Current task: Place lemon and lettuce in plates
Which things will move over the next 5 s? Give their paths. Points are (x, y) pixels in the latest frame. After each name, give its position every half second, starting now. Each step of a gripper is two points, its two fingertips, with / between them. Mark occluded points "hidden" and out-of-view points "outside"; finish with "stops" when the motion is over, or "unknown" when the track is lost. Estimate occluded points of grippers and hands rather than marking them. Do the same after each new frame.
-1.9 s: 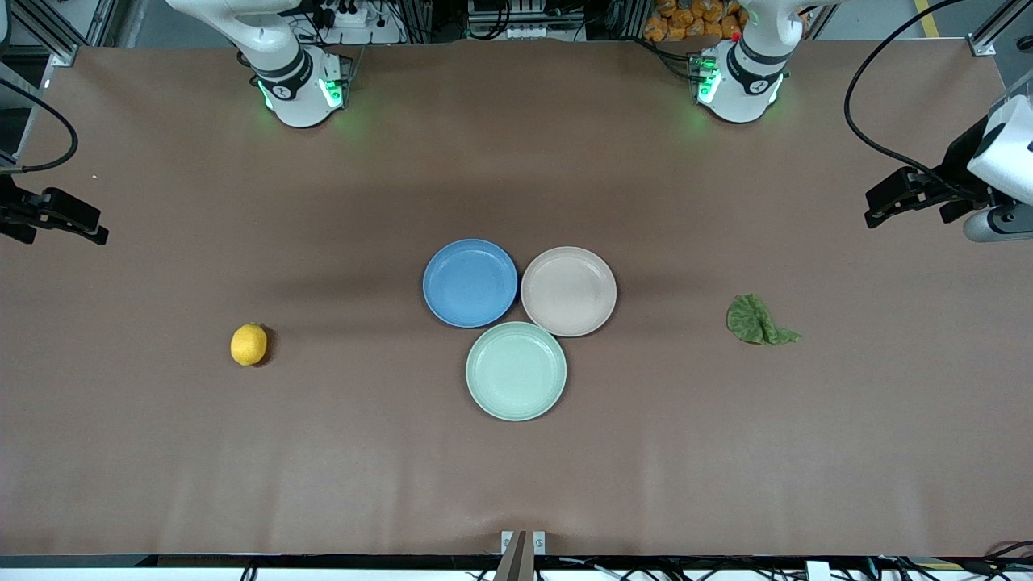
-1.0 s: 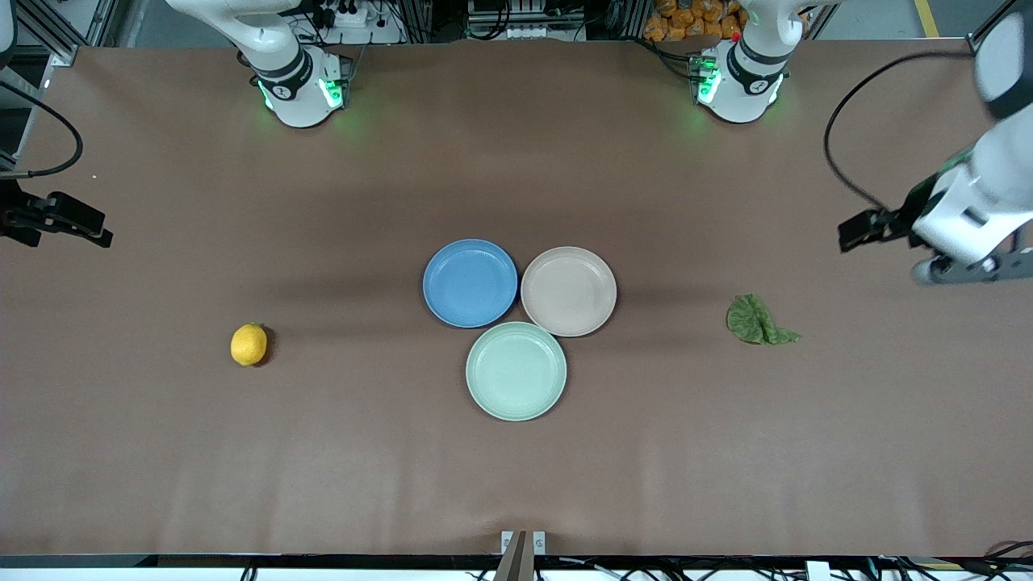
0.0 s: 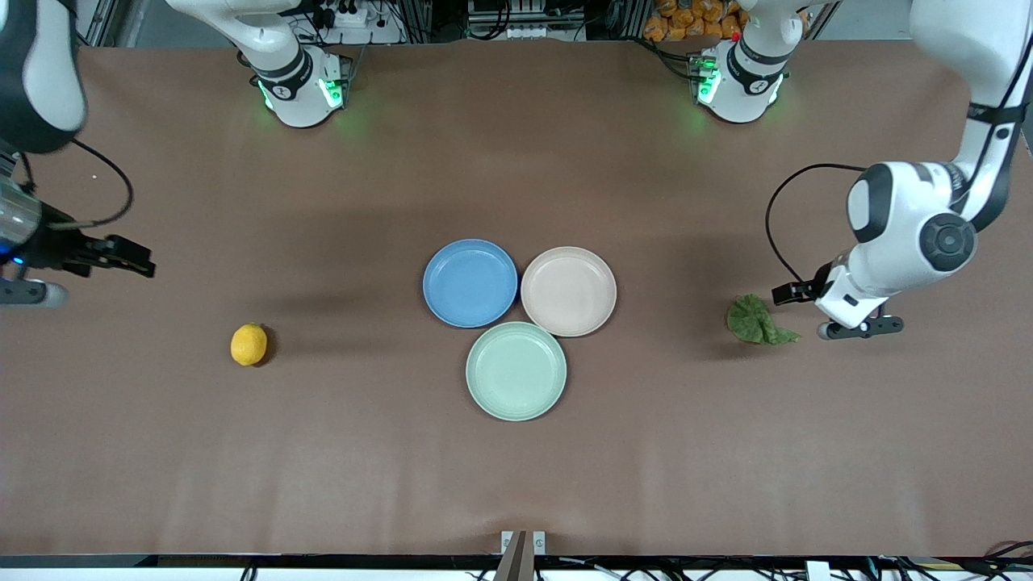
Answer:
yellow lemon: (249, 344) (249, 344) (249, 344) (249, 344) (250, 344) (260, 343) (270, 342) (313, 334) (385, 317) (432, 295) (451, 285)
green lettuce leaf: (759, 321) (759, 321) (759, 321) (758, 322) (744, 326) (701, 311) (658, 295) (623, 287) (599, 286) (581, 290) (578, 290)
robot's left gripper: (779, 301)/(822, 296) (759, 310)/(800, 306) (753, 318)/(783, 315) (753, 319)/(769, 317) (748, 321)/(749, 321) (697, 308)/(697, 308) (645, 293)/(646, 293) (609, 282)/(610, 281) (590, 282)/(591, 281) (575, 285)/(578, 281) (572, 306)/(597, 283)
robot's right gripper: (93, 271)/(152, 272) (161, 302)/(212, 301) (202, 324)/(247, 323) (226, 340)/(269, 340) (237, 344)/(277, 345) (249, 346)/(274, 346) (244, 346)/(271, 344) (307, 340)/(334, 339) (375, 325)/(403, 322) (422, 300)/(449, 299) (444, 284)/(470, 284)

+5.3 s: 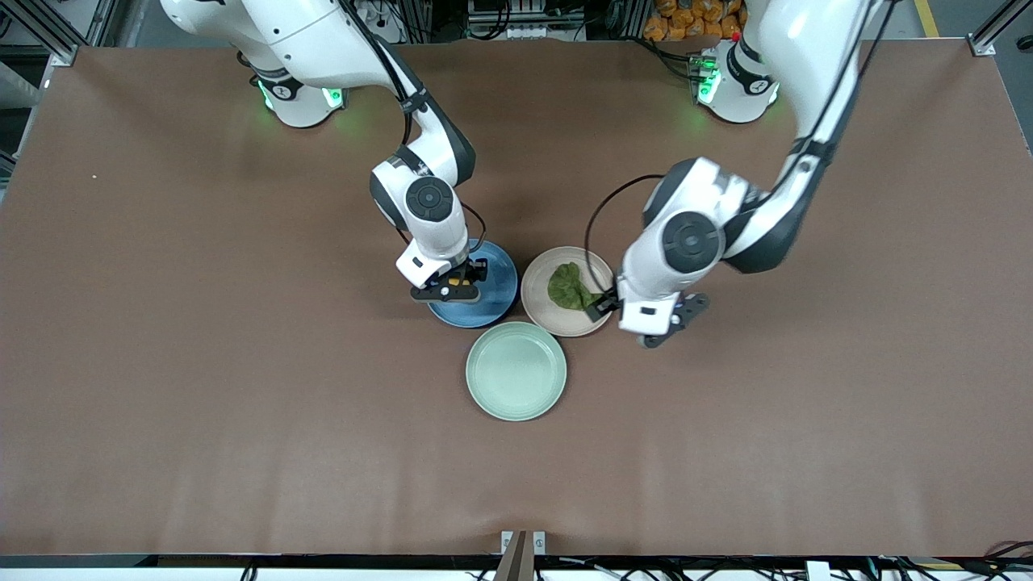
robot's left gripper: (598, 310)/(635, 282) (686, 301)/(734, 281) (763, 294)/(817, 279) (828, 273)/(888, 260) (848, 249)/(910, 234) (858, 222)/(921, 209) (860, 208)/(925, 196) (866, 201)/(934, 195) stops
robot's right gripper: (444, 283)/(469, 283) (443, 279)/(478, 279) (436, 287)/(478, 289) (386, 305)/(433, 303) (311, 325)/(360, 318) (231, 336)/(281, 329) (140, 311)/(196, 309) (96, 286)/(156, 286) (67, 260)/(129, 263) (61, 235)/(121, 246) (42, 222)/(105, 233)

